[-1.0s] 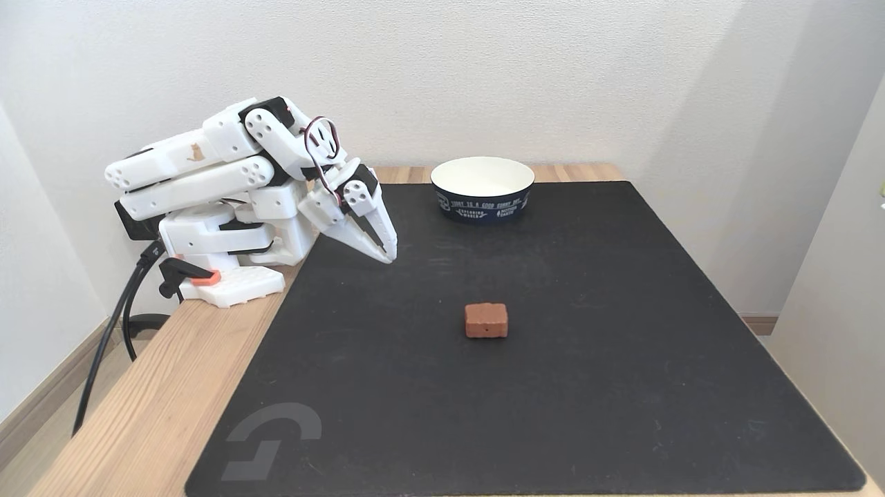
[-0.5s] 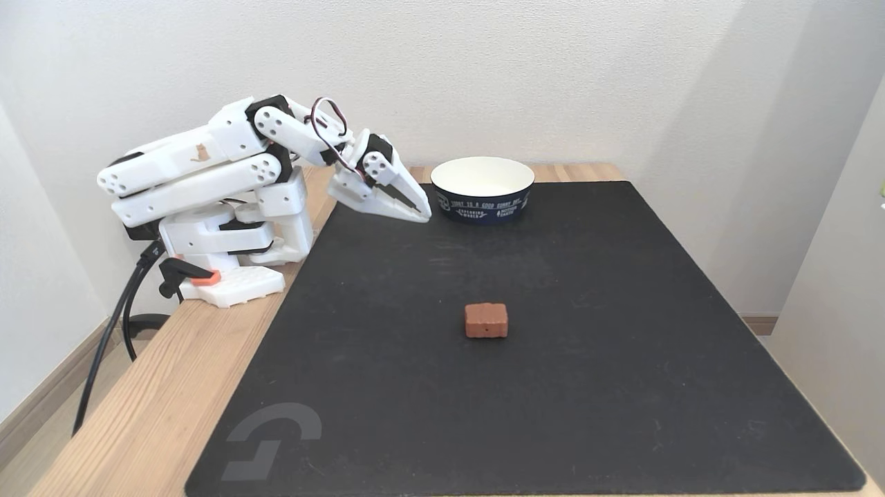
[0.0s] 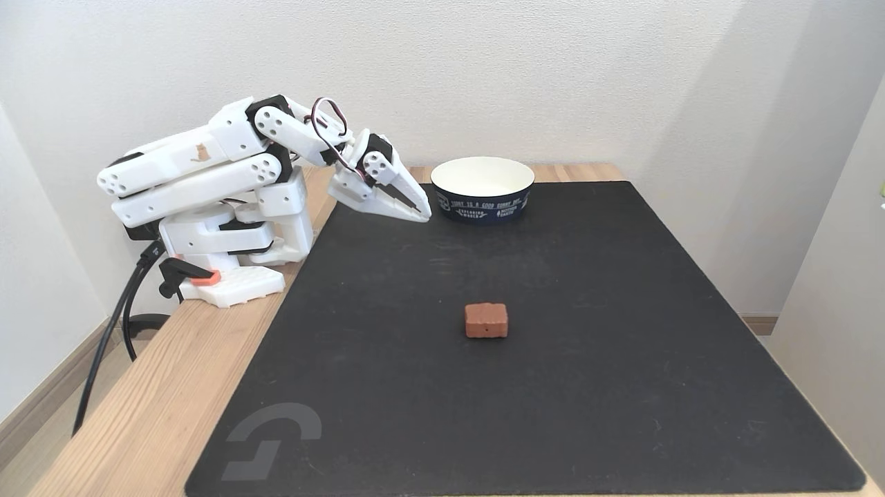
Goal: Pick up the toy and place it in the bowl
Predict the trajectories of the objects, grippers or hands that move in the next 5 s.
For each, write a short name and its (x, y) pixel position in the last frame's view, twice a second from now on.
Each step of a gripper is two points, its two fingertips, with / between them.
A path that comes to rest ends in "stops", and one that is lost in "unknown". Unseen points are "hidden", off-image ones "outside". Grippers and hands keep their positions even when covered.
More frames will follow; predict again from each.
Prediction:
small brown toy block: (485, 320) (485, 320) (485, 320) (485, 320) (485, 320) (485, 320) (485, 320) (475, 321) (496, 281) (504, 244) (499, 216)
white robot gripper: (426, 221)/(430, 215) (426, 220)/(451, 193) (424, 213)/(465, 169) (426, 226)/(496, 207) (454, 295)/(535, 270) (449, 318)/(528, 302) (442, 321)/(522, 311) (448, 326)/(503, 323) (474, 289)/(521, 284) (487, 247)/(530, 232) (488, 209)/(526, 180)

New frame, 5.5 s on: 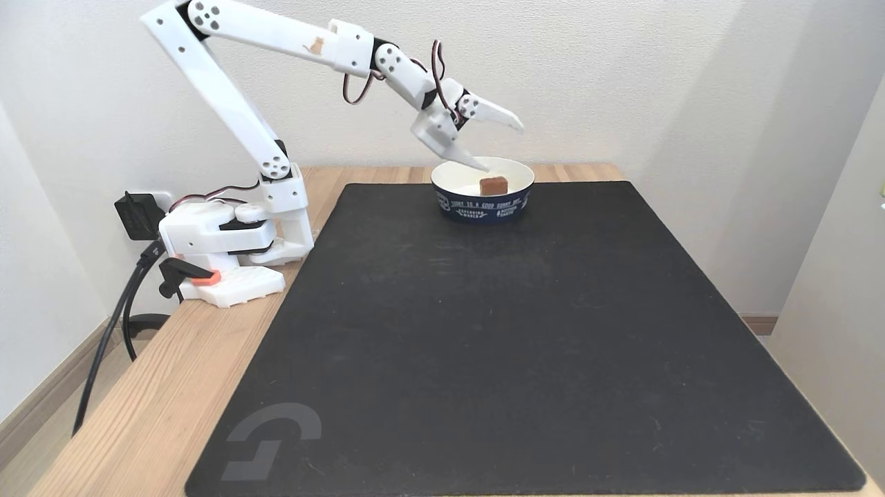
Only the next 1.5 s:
white robot gripper: (488, 170)/(523, 128) (470, 199)/(481, 189) (433, 219)/(438, 214) (429, 221)/(434, 215)

